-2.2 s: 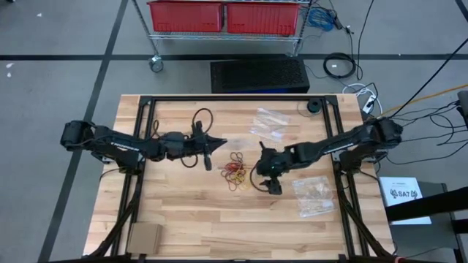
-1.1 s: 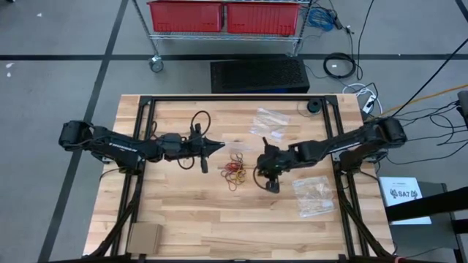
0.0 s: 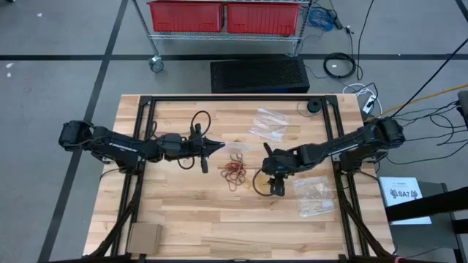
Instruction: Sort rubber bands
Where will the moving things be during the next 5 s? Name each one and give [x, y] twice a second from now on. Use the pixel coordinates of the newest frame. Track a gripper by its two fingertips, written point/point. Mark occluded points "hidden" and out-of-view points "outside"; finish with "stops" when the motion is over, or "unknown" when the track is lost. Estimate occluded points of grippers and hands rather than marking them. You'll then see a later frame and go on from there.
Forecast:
clear zip bag: [236, 148] [236, 150] [236, 150] [236, 150] [236, 150] [236, 150] [237, 153] [237, 155] stops
yellow rubber band: [260, 184] [261, 184] [260, 183] [260, 183] [262, 181] [262, 174] [256, 168] [254, 168] [253, 172] [254, 176] [258, 182]
robot's left gripper: [225, 144]/[225, 144] [225, 146]/[225, 146] [225, 147]/[225, 147] [225, 147]/[225, 147] [225, 147]/[225, 147] [225, 147]/[225, 147] [226, 148]/[226, 148] [226, 149]/[226, 149] [226, 156]/[226, 156] [225, 149]/[225, 149] [225, 148]/[225, 148]
robot's right gripper: [267, 182]/[268, 174] [265, 181]/[265, 178] [267, 179]/[267, 178] [266, 181]/[268, 177] [266, 177]/[266, 177] [266, 162]/[266, 162] [260, 151]/[260, 151] [258, 148]/[258, 148] [258, 161]/[258, 161] [265, 166]/[265, 166] [267, 201]/[267, 201]

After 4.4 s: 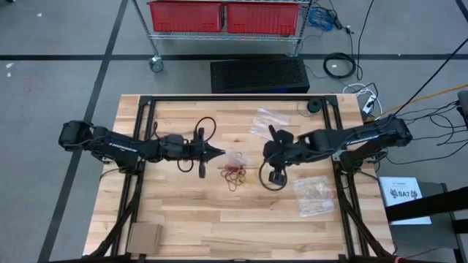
yellow rubber band: [253, 175] [257, 181] [262, 188] [263, 193] stops
yellow rubber band: [250, 177] [252, 179] [253, 180] [253, 180] [253, 180] [252, 179] [250, 174] [248, 167] [244, 162] [240, 157] [239, 154]
robot's right gripper: [265, 161]/[265, 161] [268, 193]/[268, 193] [271, 207]/[271, 203] [255, 179]/[256, 172] [251, 179]/[251, 173] [250, 175]/[250, 174] [251, 167]/[251, 167] [250, 159]/[250, 159] [246, 151]/[246, 151] stops

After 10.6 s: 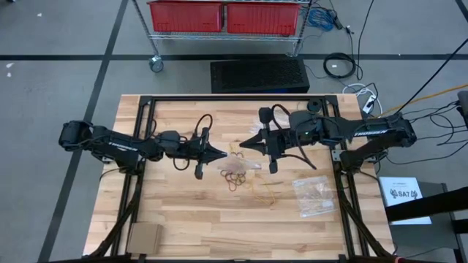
yellow rubber band: [235, 150] [235, 150] [235, 150] [235, 150] [235, 151] [235, 154] [234, 158] stops
robot's right gripper: [240, 144]/[240, 144] [240, 145]/[240, 145] [240, 146]/[240, 146] [241, 146]/[241, 146] [241, 149]/[241, 149] [241, 152]/[241, 152] [238, 158]/[238, 158] [237, 154]/[237, 154] [239, 153]/[239, 153] [240, 151]/[240, 151] [239, 155]/[239, 155]

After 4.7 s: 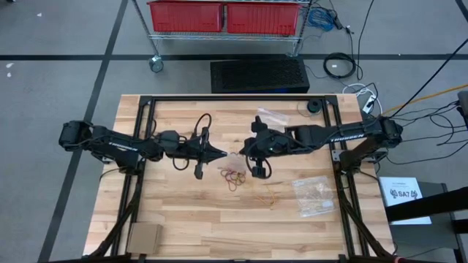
clear zip bag: [238, 163] [238, 163] [238, 162] [238, 161] [240, 160] [245, 156] [247, 150] [251, 147] stops
yellow rubber band: [235, 158] [235, 160] [236, 163] [236, 165] [237, 168] [239, 170] stops
robot's left gripper: [228, 154]/[228, 154] [228, 154]/[228, 154] [228, 154]/[228, 154] [228, 151]/[228, 151] [228, 149]/[228, 149] [236, 150]/[236, 150] [237, 142]/[237, 142] [242, 137]/[242, 137] stops
robot's right gripper: [240, 152]/[240, 152] [239, 156]/[239, 156] [239, 157]/[239, 157] [237, 159]/[237, 159] [235, 165]/[235, 161] [241, 161]/[243, 152] [249, 157]/[250, 148] [249, 151]/[250, 143] [250, 153]/[250, 148] [249, 153]/[250, 142] [254, 149]/[255, 137]

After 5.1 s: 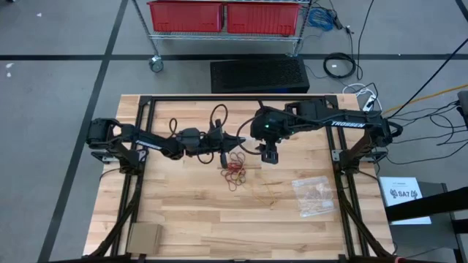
clear zip bag: [254, 145] [253, 149] [244, 152] [242, 141] [242, 137] [242, 137] [242, 138] [243, 141] [242, 145] stops
yellow rubber band: [241, 172] [241, 172] [241, 172] [240, 164] [239, 161] [239, 160] [238, 160] [238, 162] [238, 164] stops
robot's left gripper: [246, 139]/[246, 139] [245, 142]/[245, 142] [233, 145]/[233, 145] [230, 131]/[230, 131] [229, 132]/[229, 132] [229, 133]/[229, 133] [230, 134]/[230, 134] [230, 137]/[230, 137] [230, 140]/[230, 140] stops
robot's right gripper: [256, 148]/[256, 137] [265, 144]/[265, 143] [258, 154]/[258, 154] [264, 170]/[266, 167] [257, 195]/[258, 189] [260, 192]/[261, 190] [268, 183]/[269, 182] [263, 185]/[266, 181] [260, 190]/[260, 190] [253, 198]/[259, 193] [263, 195]/[263, 194]

